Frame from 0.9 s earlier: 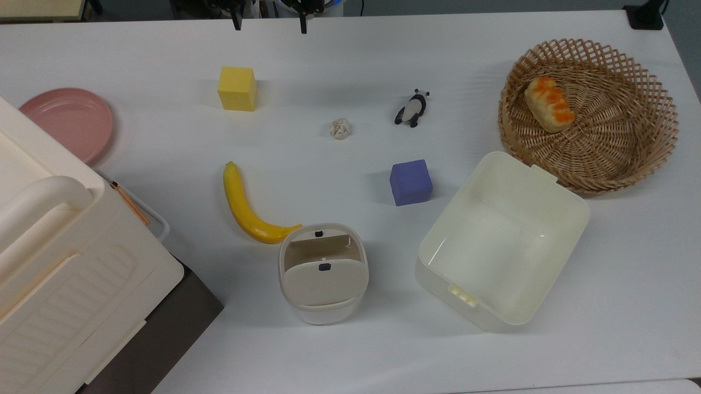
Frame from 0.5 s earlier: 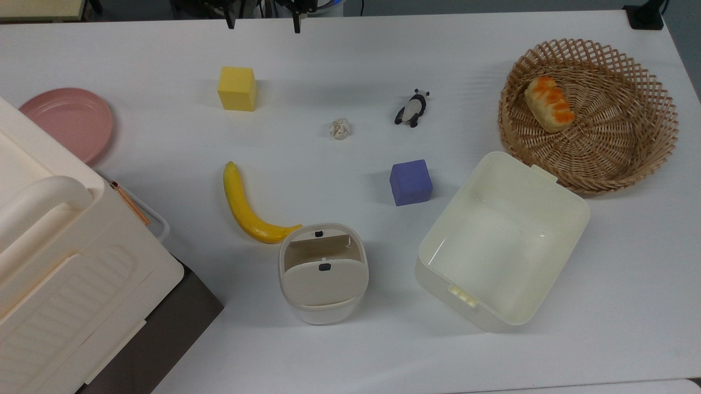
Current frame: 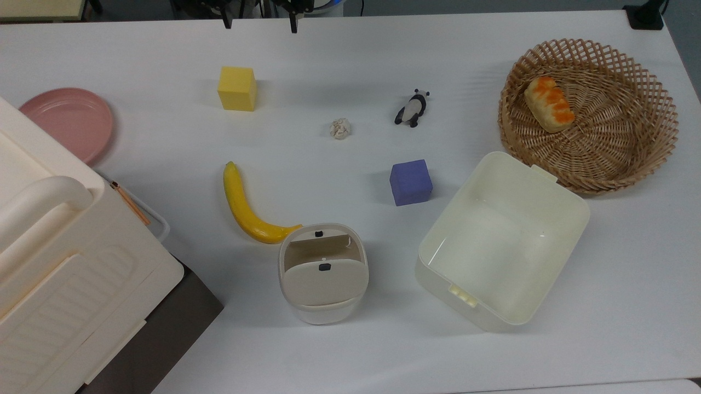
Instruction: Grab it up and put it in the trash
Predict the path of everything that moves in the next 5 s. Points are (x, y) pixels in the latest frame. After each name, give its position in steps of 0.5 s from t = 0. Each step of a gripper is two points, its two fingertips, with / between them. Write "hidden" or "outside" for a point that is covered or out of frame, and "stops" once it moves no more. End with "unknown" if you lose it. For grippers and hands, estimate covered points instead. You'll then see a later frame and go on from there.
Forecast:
crumpled white paper ball: (341, 129) (341, 129) (341, 129) (341, 129) (341, 129) (341, 129) (341, 129) hidden (338, 122) (317, 76) (300, 52)
gripper: (230, 23)/(292, 27) (223, 24)/(286, 27) (230, 29)/(292, 30) (268, 42)/(326, 39) (298, 74)/(350, 68) (301, 99)/(347, 93) (322, 120)/(364, 114) (330, 127)/(355, 123) (337, 126)/(347, 125) (321, 78)/(333, 76) (285, 45)/(299, 43)

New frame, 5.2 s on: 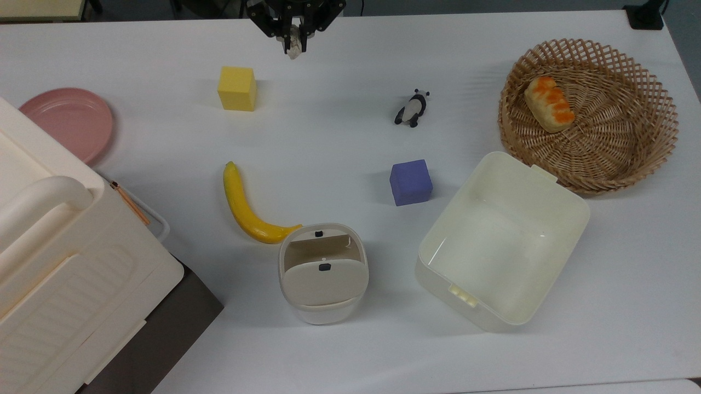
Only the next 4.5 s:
crumpled white paper ball: (294, 48) (299, 90) (309, 174) (316, 217) (321, 238) hidden hidden hidden hidden hidden
gripper: (287, 48)/(300, 46) (292, 96)/(305, 94) (301, 176)/(315, 176) (311, 231)/(324, 231) (311, 245)/(333, 245) (288, 237)/(349, 243) (274, 172)/(337, 183) (268, 88)/(330, 102) (263, 56)/(325, 67) (253, 53)/(315, 63)

